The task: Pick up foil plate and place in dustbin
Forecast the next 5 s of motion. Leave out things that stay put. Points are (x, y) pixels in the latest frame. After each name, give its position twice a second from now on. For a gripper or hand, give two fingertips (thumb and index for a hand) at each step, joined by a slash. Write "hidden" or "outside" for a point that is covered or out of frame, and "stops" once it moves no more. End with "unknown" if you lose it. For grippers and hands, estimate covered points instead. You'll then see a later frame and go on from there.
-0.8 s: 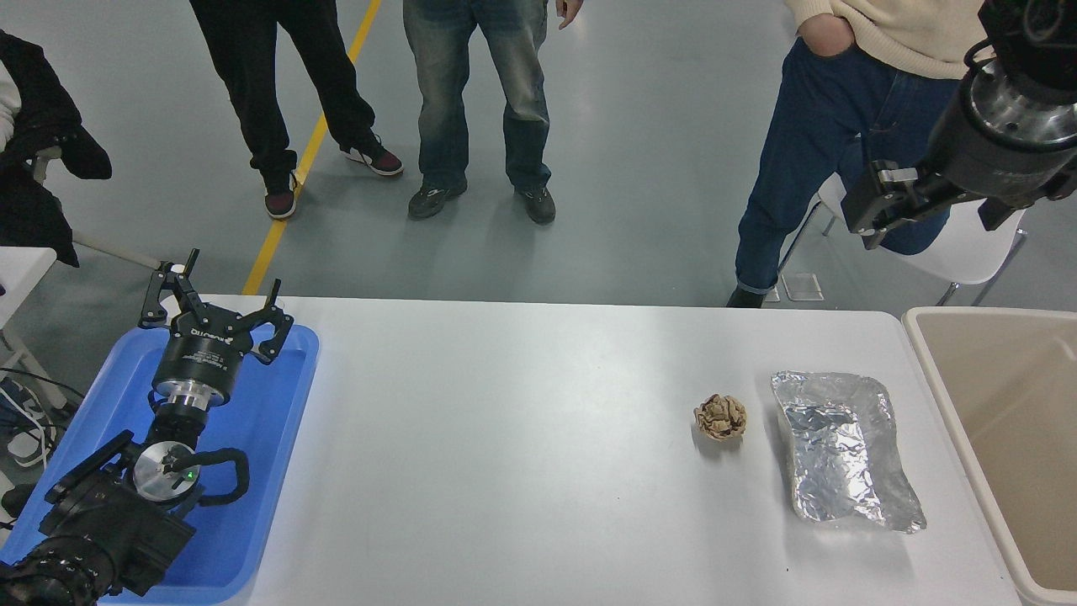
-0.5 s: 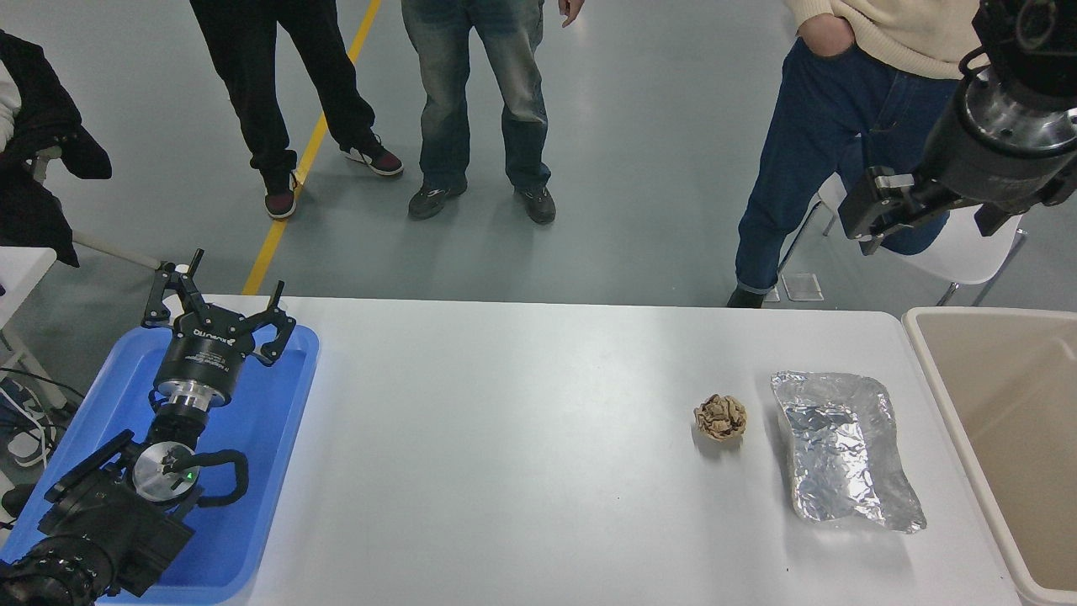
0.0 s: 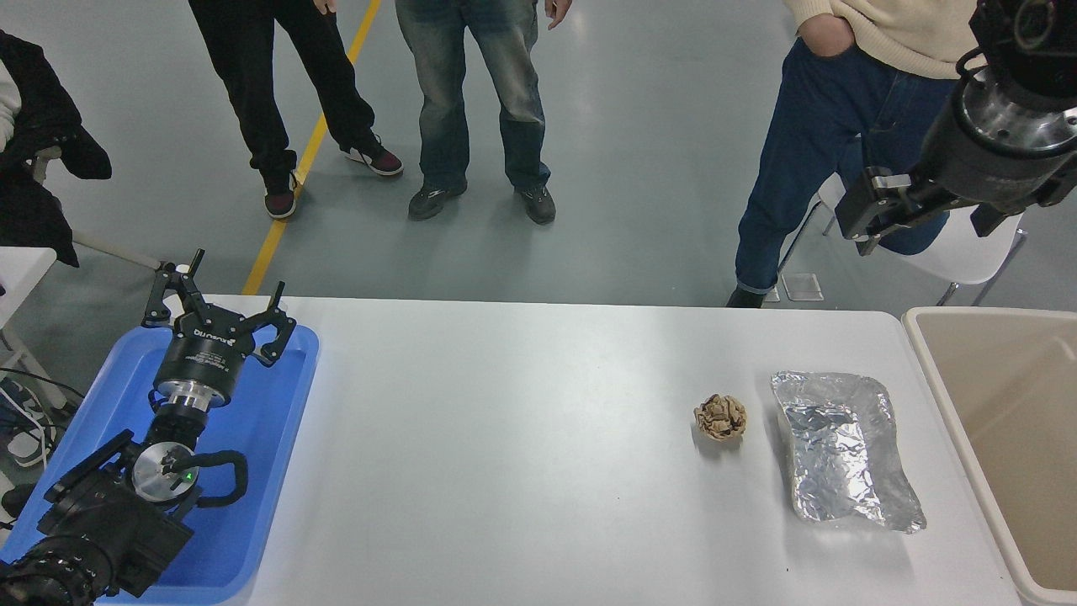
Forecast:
aluminium foil plate: (845, 449) (845, 449) (845, 449) (845, 449) (845, 449) (845, 449) (845, 449) (851, 451) (879, 438) (886, 404) (891, 367)
right hand of person in faded jeans: (547, 13)/(549, 29) (547, 15)/(549, 30) (547, 14)/(549, 29) (558, 8)/(561, 22) (559, 8)/(561, 23) (547, 11)/(547, 25) (556, 11)/(557, 24) (564, 10)/(565, 24) stops
robot's right gripper: (875, 246)/(985, 228) (883, 245)/(995, 228) (908, 258)/(1021, 253) (960, 365)/(1071, 363) (944, 403)/(1026, 397) (899, 447)/(970, 441) (886, 467)/(939, 468) (901, 477)/(922, 479) (903, 492)/(903, 492) (903, 477)/(903, 477) (940, 416)/(940, 416)

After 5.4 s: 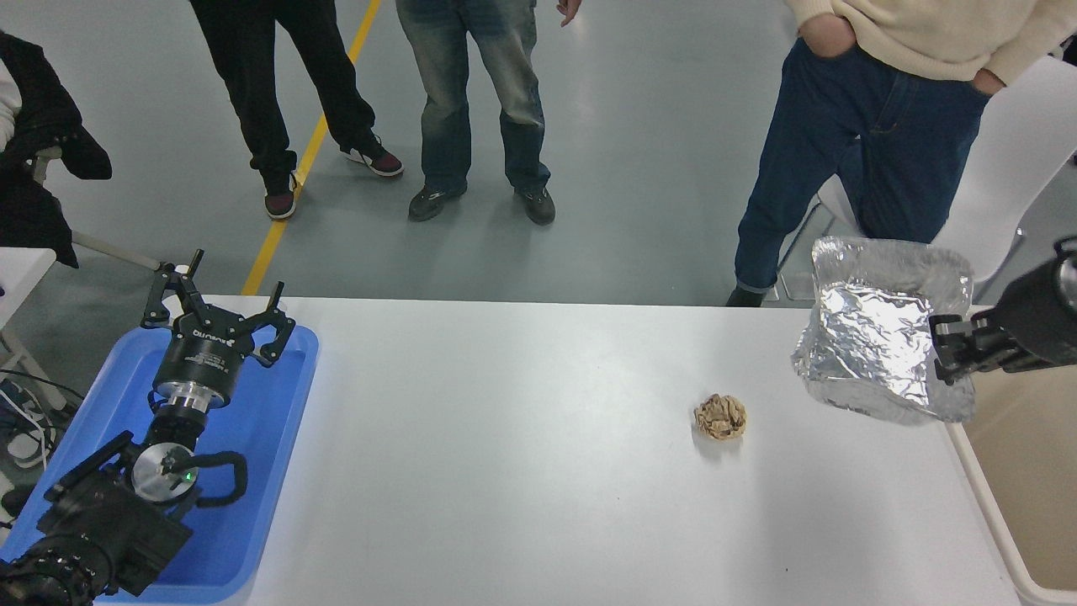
aluminium foil plate: (885, 330) (907, 303) (973, 288) (1047, 300) (1072, 339) (1070, 360) (1069, 381) (1055, 428) (1021, 497) hidden hidden
left hand of person in cream sweater: (850, 45)/(833, 64) (850, 45)/(833, 64) (850, 45)/(833, 64) (850, 45)/(833, 64) (850, 45)/(833, 64) (850, 45)/(833, 64) (854, 42)/(840, 58) (840, 66)/(830, 77) (784, 131)/(774, 137) (754, 114)/(744, 116) (895, 133)/(870, 121)
right hand of person in cream sweater: (971, 84)/(979, 98) (971, 83)/(979, 97) (971, 84)/(979, 98) (970, 83)/(978, 97) (969, 84)/(977, 97) (971, 85)/(979, 99) (982, 73)/(979, 88) (978, 79)/(967, 93) (928, 133)/(938, 141) (923, 121)/(929, 129) outside
robot's right gripper: (951, 371)/(951, 371) (974, 341)/(974, 341) (1060, 322)/(1060, 322) outside outside outside outside outside outside outside (1023, 446)/outside

